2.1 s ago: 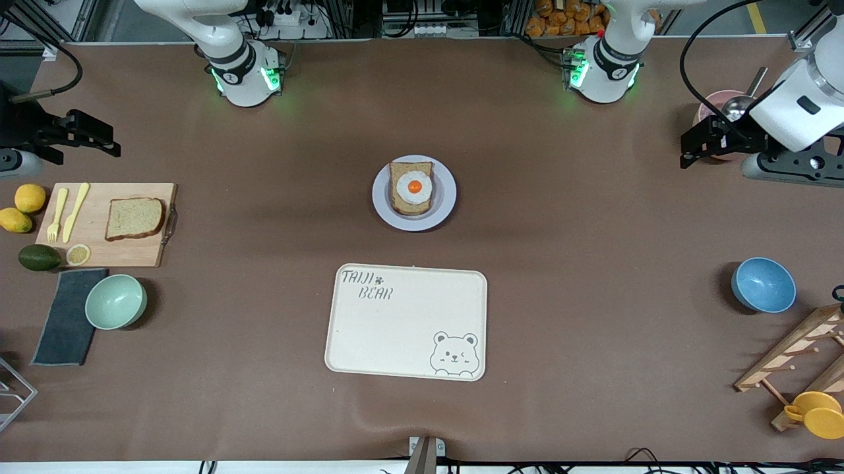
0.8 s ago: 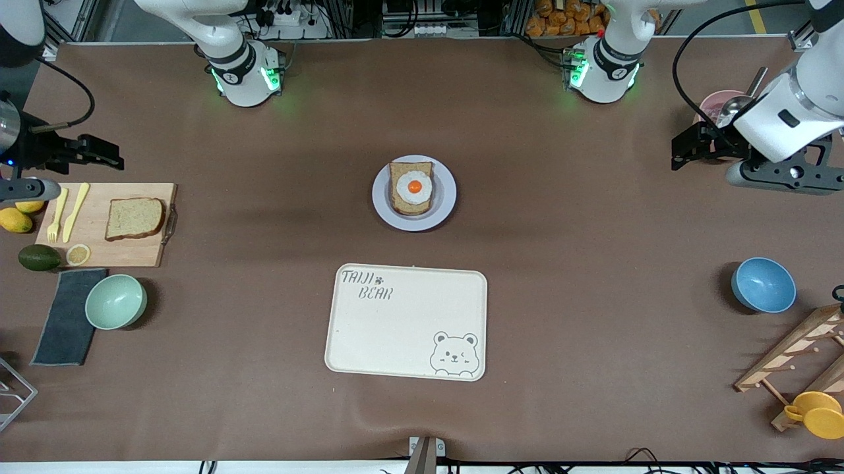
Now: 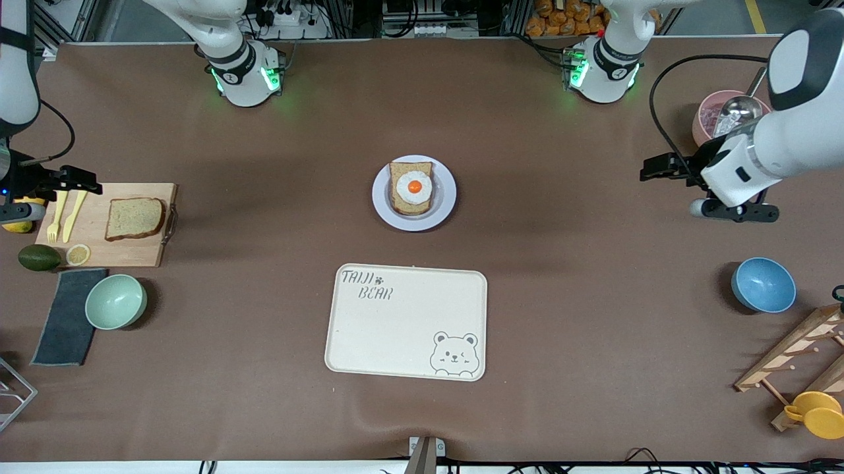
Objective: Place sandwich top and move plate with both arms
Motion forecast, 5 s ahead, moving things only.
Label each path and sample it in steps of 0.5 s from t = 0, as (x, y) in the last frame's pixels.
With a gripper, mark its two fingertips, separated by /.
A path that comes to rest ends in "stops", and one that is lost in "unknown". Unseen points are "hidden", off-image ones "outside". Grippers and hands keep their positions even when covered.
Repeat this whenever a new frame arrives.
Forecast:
plain bread slice: (135, 219) (135, 219) (135, 219) (135, 219) (135, 219) (135, 219) (135, 218) (148, 213) (179, 211) (227, 215) (284, 225)
robot's left gripper: (643, 177)/(685, 181) (607, 182)/(642, 188) (582, 198)/(609, 206) (573, 207)/(596, 214) (567, 212)/(589, 218) (579, 210)/(598, 219) stops
robot's right gripper: (58, 197)/(100, 190) (76, 211)/(107, 200) (89, 219)/(116, 209) (96, 225)/(113, 219) (101, 227)/(114, 223) (107, 226)/(114, 224) (111, 225)/(112, 225) (117, 216)/(118, 216) (146, 216)/(147, 216) (200, 222)/(201, 222) (253, 234)/(254, 234)

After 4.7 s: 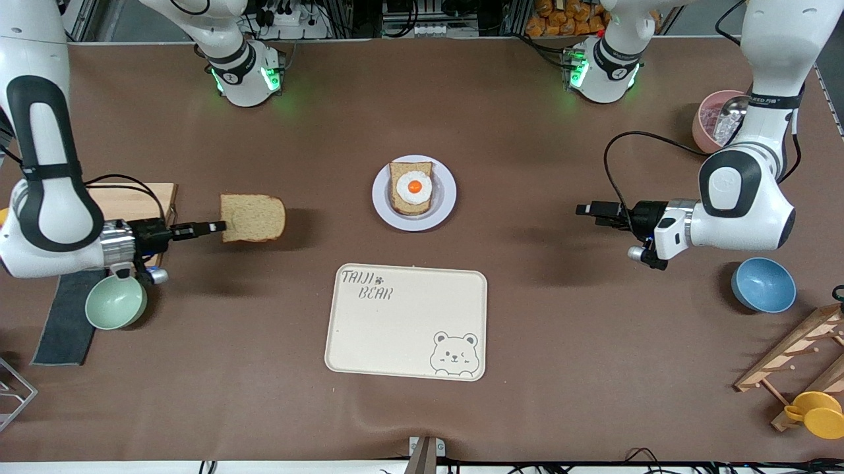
plain bread slice: (252, 219) (310, 230) (352, 215) (386, 200) (397, 191) (403, 184) (419, 180) stops
robot's left gripper: (577, 210)/(595, 220) (577, 211)/(595, 220) (576, 211)/(594, 221) (571, 214)/(588, 223) (546, 216)/(564, 224) (522, 213)/(541, 220) (508, 215)/(526, 221) (491, 206)/(508, 212) (468, 195)/(485, 203) (452, 185)/(469, 194) (451, 185)/(468, 193)
robot's right gripper: (225, 225)/(226, 225) (280, 236)/(280, 236) (337, 223)/(338, 222) (360, 206)/(361, 206) (372, 197)/(373, 197) (379, 190)/(380, 190) (394, 185)/(397, 185) (381, 192)/(399, 192) (349, 205)/(371, 207) (277, 210)/(303, 214) (233, 216)/(263, 219)

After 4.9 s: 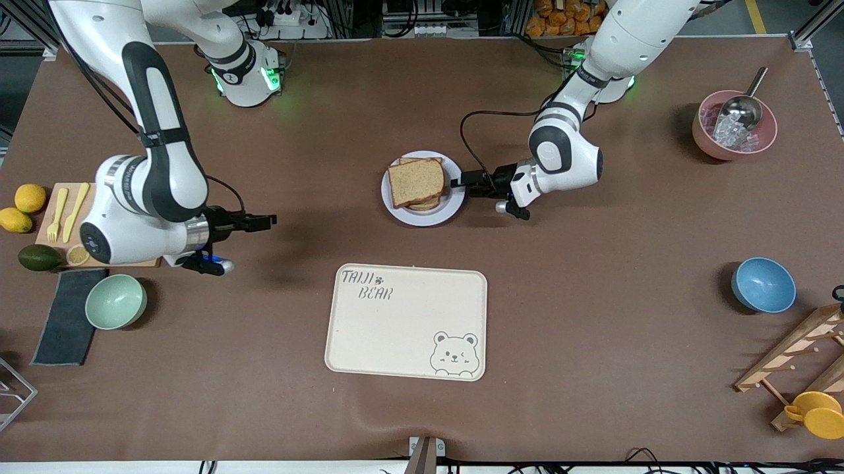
plain bread slice: (417, 182) (417, 182) (417, 182) (417, 182) (419, 194) (422, 209) (420, 222) (439, 258) (440, 291) (424, 308) (420, 312)
round white plate: (423, 188) (423, 188) (423, 188) (423, 188) (422, 194) (421, 201) (419, 214) (436, 250) (437, 282) (421, 298) (417, 302)
bread slice with fried egg: (421, 184) (421, 184) (421, 184) (421, 184) (420, 189) (419, 195) (415, 206) (431, 241) (432, 272) (415, 288) (411, 292)
robot's left gripper: (451, 185)/(468, 193) (447, 183)/(462, 190) (446, 185)/(458, 189) (444, 186)/(452, 189) (446, 189)/(448, 190) (445, 198)/(447, 199) (443, 209)/(444, 210) (461, 241)/(463, 242) (464, 272)/(466, 272) (442, 282)/(444, 281) (440, 288)/(443, 287)
robot's right gripper: (246, 214)/(274, 217) (194, 211)/(226, 212) (160, 203)/(198, 201) (133, 187)/(175, 182) (109, 168)/(157, 163) (97, 166)/(147, 162) (92, 166)/(142, 163) (98, 167)/(150, 164) stops

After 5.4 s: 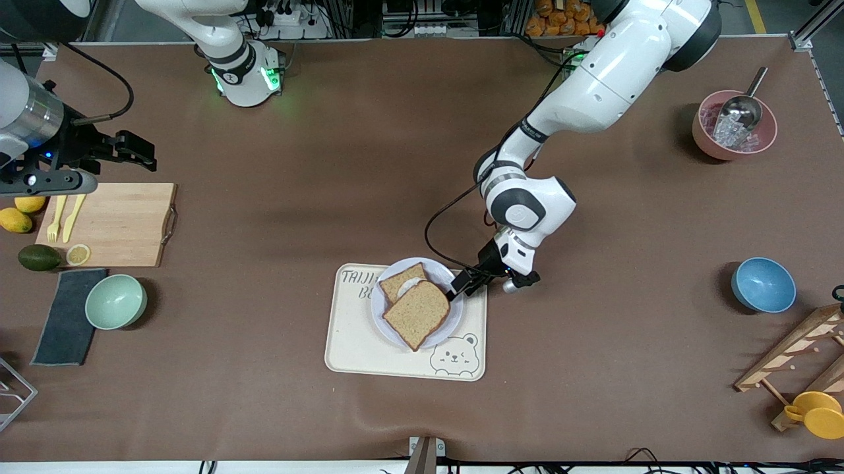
robot's left gripper: (449, 298)/(464, 293) (461, 301)/(482, 294) (482, 302)/(505, 296) (519, 297)/(548, 295) (536, 283)/(568, 288) (543, 280)/(577, 287) (551, 279)/(585, 289) (563, 271)/(596, 284) (581, 258)/(616, 270) (614, 232)/(654, 244) (659, 211)/(706, 217)

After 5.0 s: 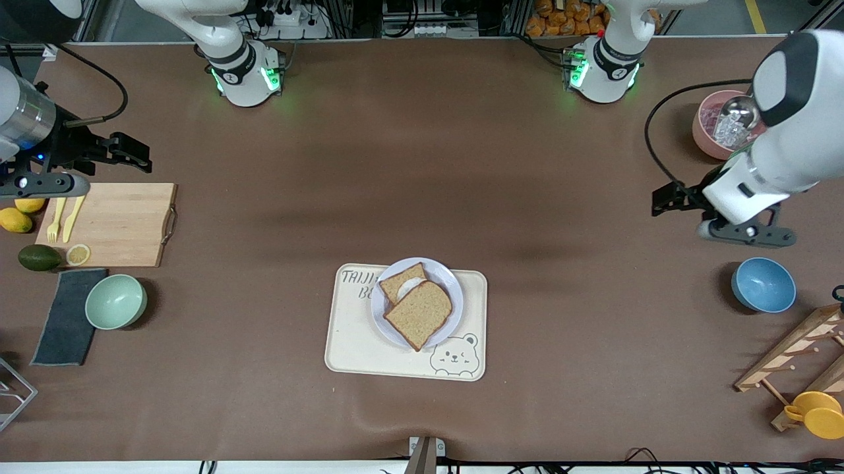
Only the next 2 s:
robot's left gripper: (655, 212)/(700, 219) (677, 200)/(728, 206) (688, 184)/(741, 190) stops

